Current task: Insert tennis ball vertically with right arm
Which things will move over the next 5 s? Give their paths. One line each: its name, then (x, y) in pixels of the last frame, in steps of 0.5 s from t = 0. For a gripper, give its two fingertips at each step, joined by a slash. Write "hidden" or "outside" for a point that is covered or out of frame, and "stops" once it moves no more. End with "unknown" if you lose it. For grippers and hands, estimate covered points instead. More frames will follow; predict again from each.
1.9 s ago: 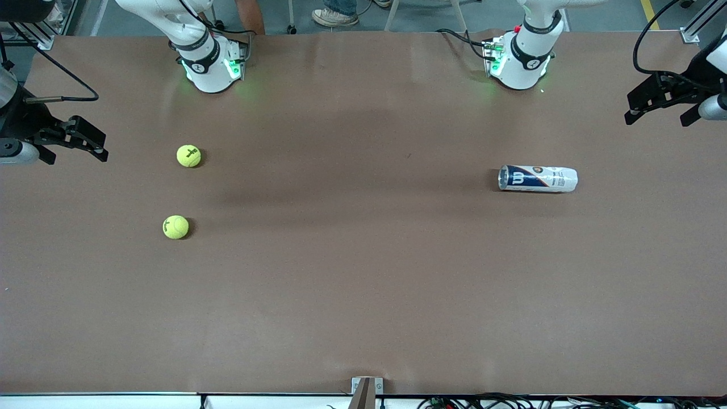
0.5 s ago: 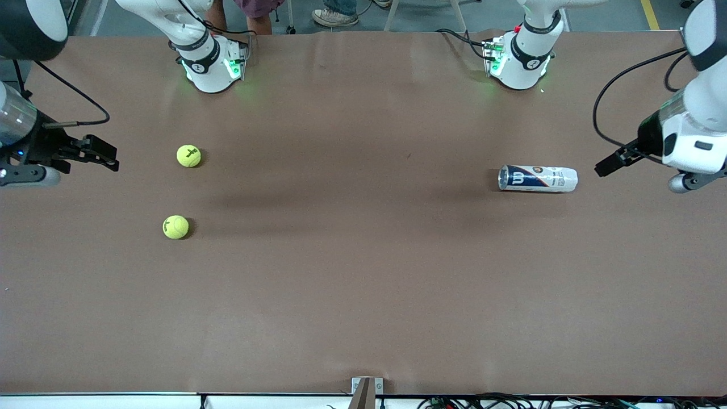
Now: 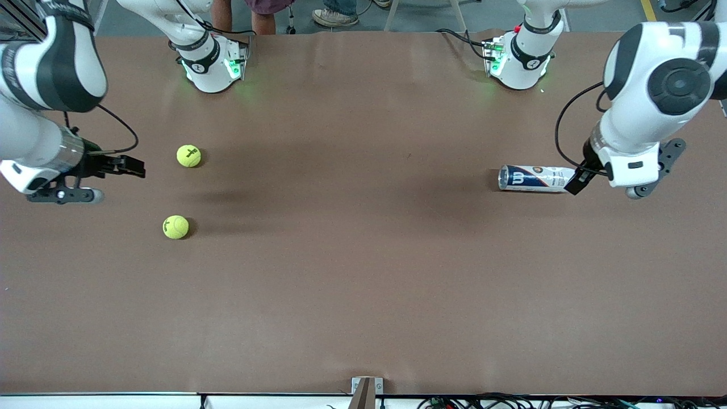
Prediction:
yellow tennis ball: (189, 156) (189, 156) (189, 156) (189, 156) (189, 156) (189, 156) (188, 156) (188, 156) (184, 159) (175, 169) (165, 178)
white and blue tennis ball can: (537, 178) (537, 178) (537, 178) (537, 178) (537, 178) (537, 178) (538, 178) (538, 183) (518, 187) (467, 187) (417, 187)
robot's left gripper: (571, 187)/(594, 156) (559, 189)/(572, 156) (550, 184)/(554, 153) (539, 191)/(539, 163) (537, 190)/(537, 163) (537, 189)/(537, 162) (538, 187)/(537, 165) (538, 188)/(538, 167) (528, 202)/(527, 180) (478, 205)/(478, 182) (416, 202)/(418, 179)
robot's right gripper: (105, 174)/(142, 173) (135, 159)/(167, 159) (146, 154)/(176, 154) (149, 147)/(177, 149) (163, 155)/(190, 156) (172, 159)/(198, 160) (172, 158)/(198, 159) (174, 157)/(199, 158) (182, 158)/(199, 158) (185, 163)/(203, 164) (162, 179)/(183, 179)

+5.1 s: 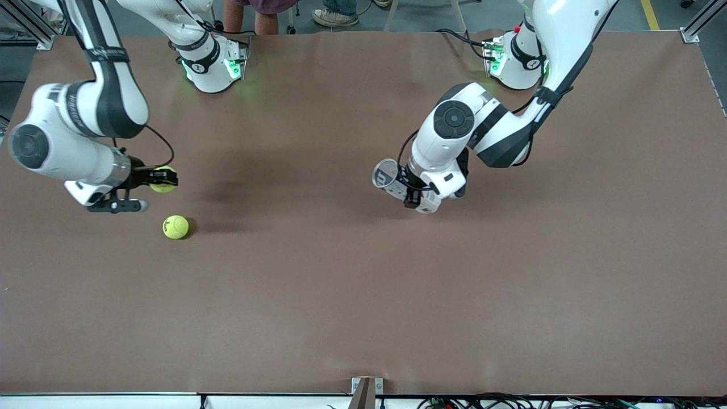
yellow tennis ball: (164, 180) (189, 179) (215, 178) (272, 172) (299, 173) (301, 178) (307, 186) (312, 191) (318, 195) (326, 201) (331, 204)
white and blue tennis ball can: (407, 187) (373, 189) (339, 191) (325, 190) (321, 198) (322, 200) (320, 196) stops
robot's left gripper: (406, 202)/(409, 179) (360, 209)/(364, 186) (334, 205)/(339, 183) (321, 204)/(327, 182) (318, 211)/(323, 189) (319, 212)/(324, 190) (318, 211)/(322, 189) stops
robot's right gripper: (153, 182)/(175, 182) (142, 188)/(167, 187) (204, 180)/(229, 182) (262, 173)/(286, 176) (289, 171)/(312, 174) (287, 173)/(315, 176) (268, 181)/(303, 186) (164, 201)/(200, 203) (153, 207)/(184, 207) (152, 207)/(183, 207) (141, 214)/(171, 215)

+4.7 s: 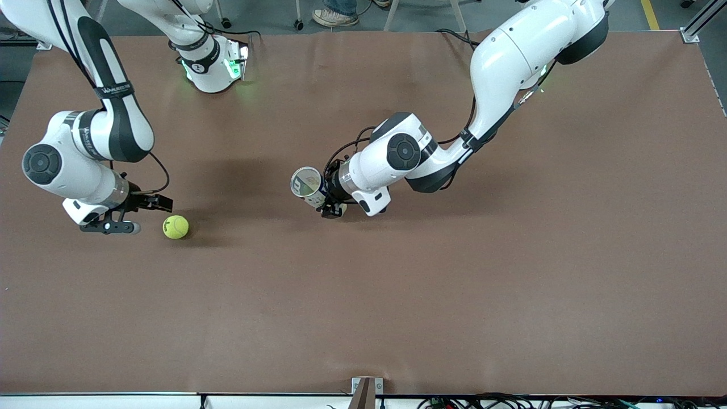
yellow tennis ball: (175, 227) (175, 227) (175, 227) (175, 227) (175, 227) (176, 221) (189, 206) (245, 188) (272, 177) (285, 173) (293, 177)
robot's right gripper: (137, 208)/(168, 209) (144, 218)/(174, 219) (149, 229)/(179, 229) (157, 229)/(186, 229) (164, 231)/(185, 230) (166, 226)/(186, 226) (175, 211)/(196, 209) (231, 190)/(254, 193) (261, 179)/(284, 183) (276, 174)/(299, 178) (280, 178)/(303, 182)

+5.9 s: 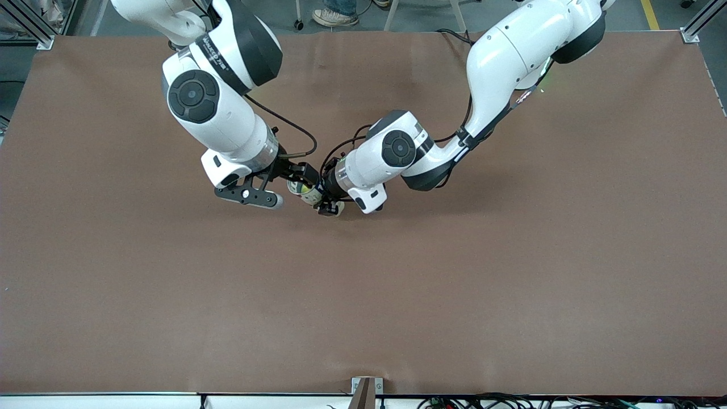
yellow tennis ball: (332, 203) (339, 210) (351, 222) (409, 219) (471, 208) (428, 207) (384, 207) (350, 207) (343, 208) stops
yellow tennis ball: (306, 186) (319, 195) (336, 207) (402, 199) (476, 183) (430, 187) (384, 191) (347, 194) (340, 195) stops
white and blue tennis ball can: (316, 190) (325, 197) (340, 209) (403, 203) (475, 190) (430, 192) (384, 195) (348, 197) (341, 197) stops
robot's left gripper: (315, 207)/(317, 184) (316, 210)/(318, 186) (339, 228)/(341, 203) (402, 220)/(409, 195) (467, 204)/(478, 183) (464, 208)/(472, 185) (377, 219)/(381, 193) (343, 213)/(345, 189) (337, 213)/(338, 190) stops
robot's right gripper: (273, 177)/(309, 183) (219, 161)/(257, 167) (123, 145)/(163, 148) (80, 144)/(121, 147) (60, 146)/(104, 149) (63, 158)/(110, 160) (61, 165)/(108, 167) (54, 166)/(103, 165) stops

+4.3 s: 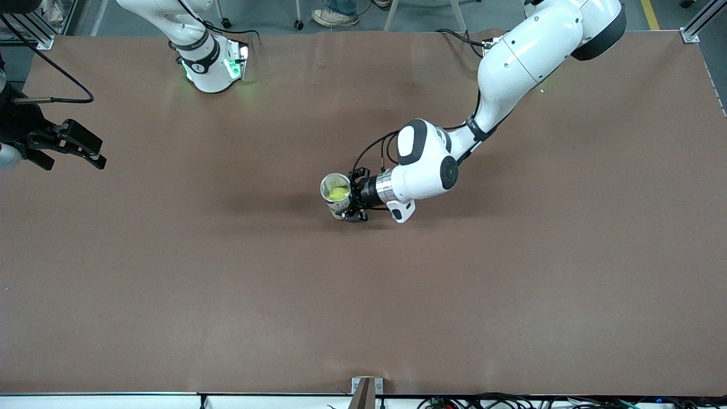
robot's left gripper: (336, 214)/(338, 190) (338, 217)/(340, 187) (342, 217)/(343, 188) (354, 215)/(356, 187) (383, 220)/(388, 192) (483, 242)/(497, 215) (539, 236)/(568, 218) (570, 206)/(607, 194) (587, 179)/(631, 179) (607, 156)/(653, 156) (602, 134)/(647, 134)

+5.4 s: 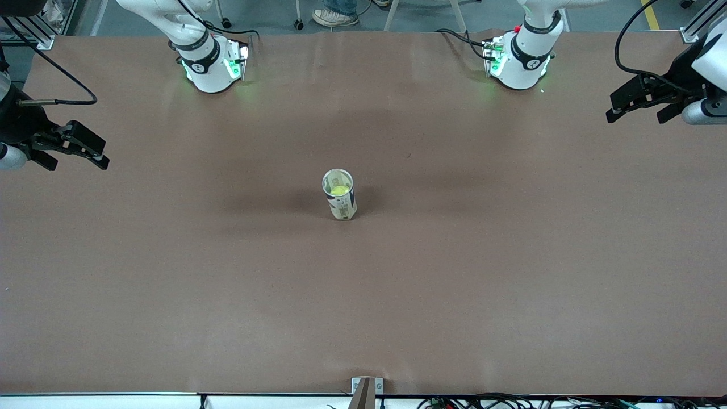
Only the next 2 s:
robot's left gripper: (609, 120)/(655, 120) (617, 122)/(667, 120) (623, 118)/(673, 116) (622, 115)/(673, 114) (620, 111)/(671, 111)

